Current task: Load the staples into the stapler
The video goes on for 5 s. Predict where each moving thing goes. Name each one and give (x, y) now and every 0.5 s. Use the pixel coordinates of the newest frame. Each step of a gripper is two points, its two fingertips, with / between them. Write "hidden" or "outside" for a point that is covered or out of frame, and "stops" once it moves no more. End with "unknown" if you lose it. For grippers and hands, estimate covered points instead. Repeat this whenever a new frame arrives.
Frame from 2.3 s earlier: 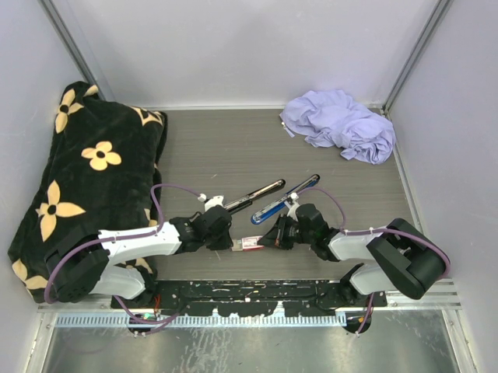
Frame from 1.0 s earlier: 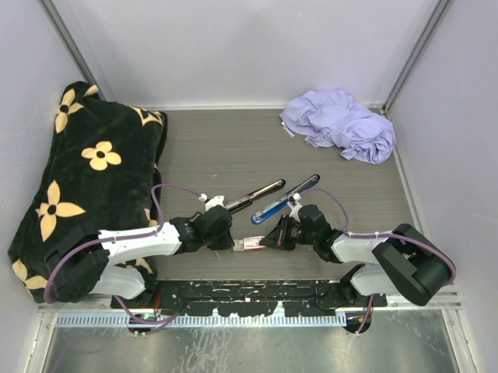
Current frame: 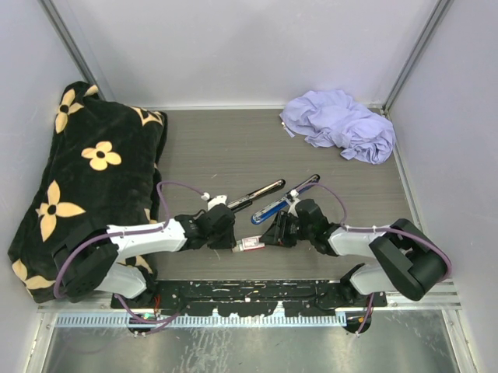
red and white staple box: (249, 244) (251, 244) (262, 243) stops
robot's left gripper: (227, 243)/(234, 243) (225, 246)/(240, 245) (247, 252)/(259, 254) (221, 216)/(235, 218) (199, 211)/(213, 210) (198, 211)/(212, 210) (197, 211)/(211, 210) (200, 209)/(213, 210) stops
robot's right gripper: (260, 239)/(266, 241) (269, 231)/(281, 232) (274, 232)/(285, 233) (260, 235)/(268, 232) (249, 247)/(255, 243) (251, 246)/(256, 243) stops

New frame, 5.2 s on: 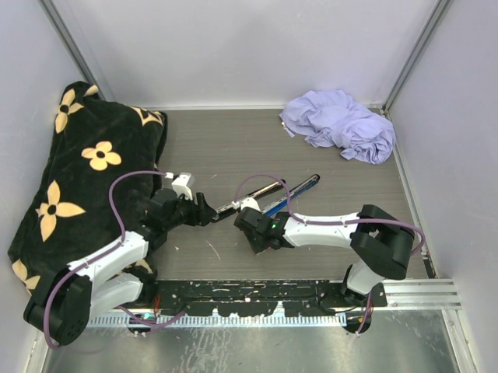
black stapler: (248, 200) (248, 200) (249, 201) (250, 202) (255, 207) (261, 214) stops
robot's left gripper: (202, 209)/(215, 211) (209, 206)/(221, 212) (216, 205)/(223, 210) (227, 211)/(231, 215) (240, 222)/(242, 225) (235, 223)/(243, 232) (228, 224)/(238, 233) stops
robot's right gripper: (255, 245)/(259, 242) (254, 230)/(258, 228) (258, 221)/(262, 220) (260, 218)/(264, 217) (262, 218)/(266, 216) (261, 220)/(265, 218) (249, 217)/(253, 215) (244, 216)/(248, 214) stops

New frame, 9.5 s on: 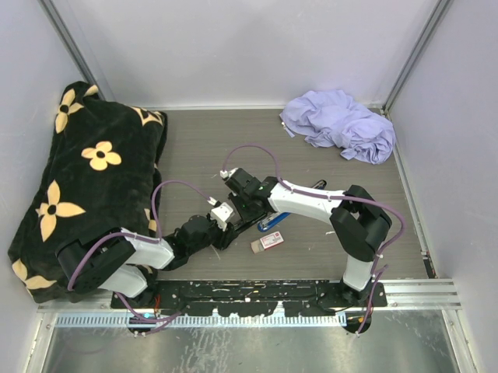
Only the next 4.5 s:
robot's right gripper: (244, 219)/(247, 216) (244, 218)/(248, 216) (246, 219)/(249, 217) (244, 217)/(248, 215) (244, 218)/(248, 216) (244, 218)/(248, 216) (243, 219)/(249, 215) (241, 220)/(250, 215) (240, 220)/(252, 214) (245, 214)/(257, 209)

